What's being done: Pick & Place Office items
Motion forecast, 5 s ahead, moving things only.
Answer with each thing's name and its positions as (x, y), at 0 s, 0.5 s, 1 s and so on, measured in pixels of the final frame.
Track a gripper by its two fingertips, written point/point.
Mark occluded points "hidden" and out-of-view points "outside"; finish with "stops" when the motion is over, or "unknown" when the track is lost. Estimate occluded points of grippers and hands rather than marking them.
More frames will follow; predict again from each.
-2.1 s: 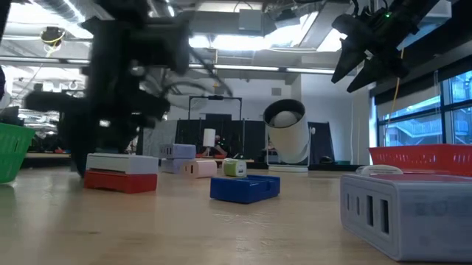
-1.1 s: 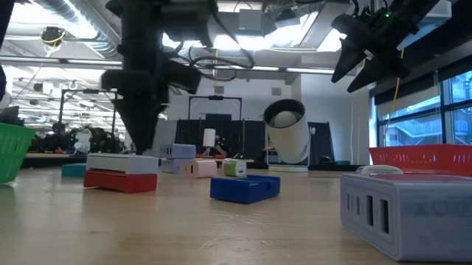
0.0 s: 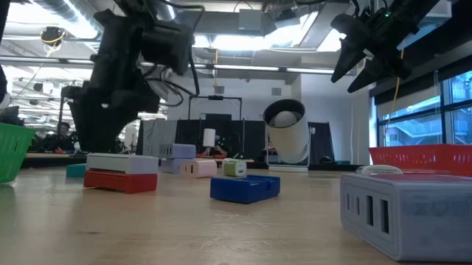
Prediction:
teal stamp: (80, 171) (80, 171) (80, 171) (80, 171) (93, 164) (115, 152) (137, 140) (167, 115) (203, 82) (240, 49) (156, 47)
robot's left gripper: (84, 150)/(98, 156) (96, 137)/(116, 141) (88, 135)/(110, 139) (74, 140)/(97, 145) (75, 164)/(107, 165) (76, 176)/(105, 177) (93, 168)/(111, 168) (246, 53)/(257, 38) outside (252, 41)/(262, 23) (156, 52)/(181, 26)

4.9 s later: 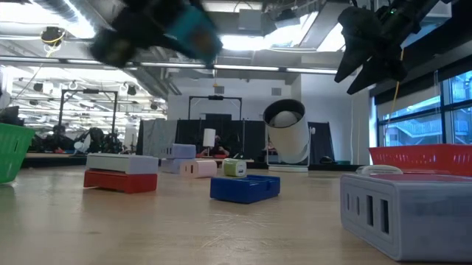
teal stamp: (195, 35) (1, 96) hidden hidden hidden hidden hidden hidden hidden hidden hidden
green and white charger: (235, 168) (235, 168) (235, 168) (235, 168) (235, 168) (235, 168) (235, 168) (235, 168) (235, 168) (235, 168) (232, 130)
pink charger: (198, 169) (198, 169) (198, 169) (198, 169) (198, 169) (198, 169) (198, 169) (198, 169) (198, 169) (191, 169) (187, 169)
robot's left gripper: (193, 56)/(213, 31) outside outside outside outside (45, 80)/(69, 69) (114, 58)/(128, 46) (124, 59)/(134, 52) (127, 63)/(137, 59) stops
robot's right gripper: (336, 82)/(348, 94) (328, 78)/(341, 88) (325, 76)/(339, 85) (324, 74)/(337, 84) (315, 64)/(328, 77) (279, 67)/(291, 84) (244, 115)/(257, 128) (233, 130)/(248, 136) (225, 154)/(242, 159) (211, 173)/(226, 174) (211, 155)/(220, 158)

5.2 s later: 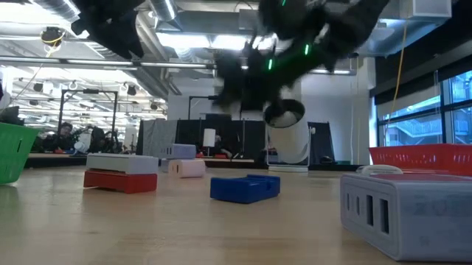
green and white charger: (231, 105) (266, 27) (307, 33) (407, 97) hidden hidden hidden hidden hidden hidden hidden
pink charger: (187, 169) (187, 169) (187, 169) (187, 169) (187, 169) (187, 169) (187, 169) (187, 169) (188, 168) (236, 112) (252, 30)
robot's left gripper: (132, 59)/(143, 57) (135, 47)/(148, 47) (155, 34)/(169, 26) (167, 36)/(182, 27) (190, 62)/(206, 53) (209, 72)/(224, 60) (205, 95)/(220, 82) (183, 150)/(196, 150) (176, 179)/(188, 183) (226, 137)/(238, 132) (250, 25)/(262, 19)
robot's right gripper: (213, 102)/(222, 108) outside/(251, 8) (281, 16)/(287, 26) (397, 110)/(405, 111) (427, 152)/(438, 152) (423, 168)/(437, 169) (414, 162)/(436, 164) (405, 133)/(423, 136) (389, 106)/(404, 112) (387, 105)/(403, 110) (349, 47)/(363, 60)

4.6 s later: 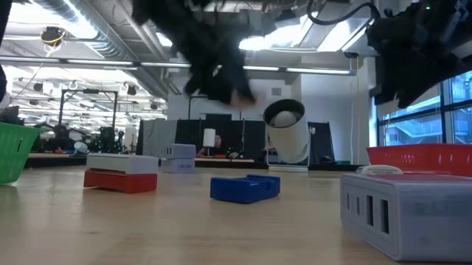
pink charger: (248, 98) (253, 13) (255, 6) (260, 8) (262, 8) (263, 10) (302, 19) (372, 50) (444, 132) (432, 144) hidden
robot's left gripper: (242, 109)/(254, 102) (250, 18)/(262, 13) (253, 9)/(266, 4) (259, 14)/(272, 7) (257, 11)/(270, 6) (256, 12)/(270, 6) (247, 46)/(266, 35) (243, 59)/(261, 48) (238, 72)/(256, 61) (212, 97)/(230, 91) (178, 125)/(198, 124)
robot's right gripper: (384, 101)/(401, 108) (340, 35)/(354, 48) outside/(316, 14) outside/(281, 16) outside/(263, 23) (255, 5)/(260, 16) outside/(287, 9) (379, 55)/(384, 61) (461, 149)/(469, 150) (431, 151)/(442, 152) (416, 154)/(435, 155)

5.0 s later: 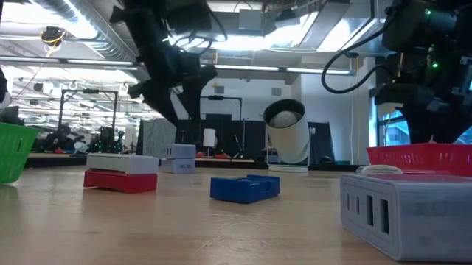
lavender multi-port charger: (177, 151) (177, 151) (177, 151) (180, 145) (194, 114) (207, 84) (221, 23) hidden hidden hidden (254, 57)
robot's left gripper: (178, 125)/(198, 124) (172, 140)/(194, 137) (176, 140)/(196, 140) (175, 160)/(194, 161) (180, 156)/(195, 155) (208, 93)/(222, 86) (235, 18)/(246, 4) outside (230, 35)/(244, 31) (251, 62)/(265, 56) (257, 60)/(272, 52)
robot's right gripper: (416, 154)/(435, 155) (416, 155)/(444, 157) (413, 154)/(442, 157) (413, 154)/(441, 157) (412, 154)/(441, 157) (414, 152)/(442, 156) (354, 92)/(375, 103) (331, 67)/(351, 83) (285, 21)/(300, 48) (260, 31)/(274, 60) (250, 38)/(262, 63)

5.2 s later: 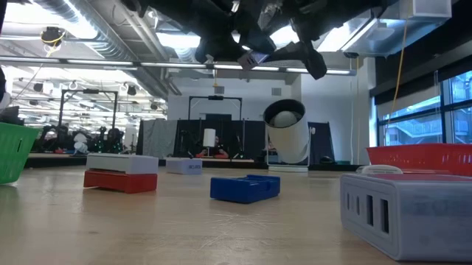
lavender multi-port charger: (254, 57) (259, 60) (322, 94) (375, 117) (428, 140) hidden hidden hidden hidden hidden hidden
lavender multi-port charger: (184, 166) (184, 166) (184, 166) (184, 166) (184, 166) (184, 166) (184, 166) (184, 166) (179, 166) (195, 143) (238, 74)
robot's left gripper: (257, 60)/(272, 52) (258, 69)/(275, 55) (233, 114)/(252, 99) (202, 135)/(221, 126) (202, 136)/(221, 128) (183, 143)/(199, 140) (170, 145)/(189, 145) (183, 153)/(203, 152) (177, 172)/(195, 175) (191, 156)/(207, 156) (252, 57)/(264, 43)
robot's right gripper: (252, 44)/(260, 59) (257, 53)/(263, 65) (314, 88)/(322, 95) (403, 107)/(413, 109) (419, 149)/(432, 149) (410, 150)/(431, 150) (406, 150)/(434, 150) (405, 150)/(433, 150) (402, 149)/(429, 150) (399, 149)/(426, 150) (374, 120)/(395, 126)

